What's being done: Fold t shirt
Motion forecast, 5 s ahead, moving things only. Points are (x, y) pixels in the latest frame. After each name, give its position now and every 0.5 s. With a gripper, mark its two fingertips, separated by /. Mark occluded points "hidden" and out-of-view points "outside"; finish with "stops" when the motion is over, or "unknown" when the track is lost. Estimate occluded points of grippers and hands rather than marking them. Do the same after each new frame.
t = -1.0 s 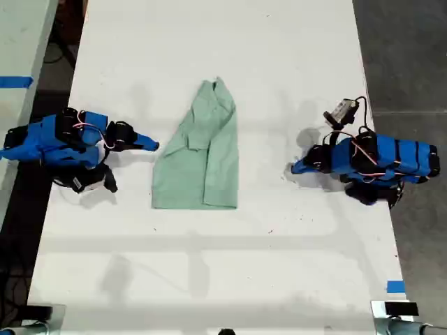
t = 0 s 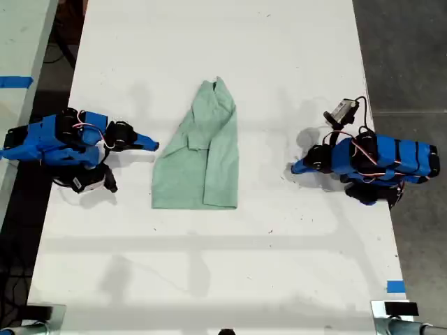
robot's left gripper: (157, 148)/(157, 148) (154, 152)/(156, 151) (151, 175)/(160, 175) (168, 175)/(168, 175) (203, 167)/(203, 167) (202, 160)/(203, 160) (163, 155)/(163, 155) (157, 152)/(157, 152) stops

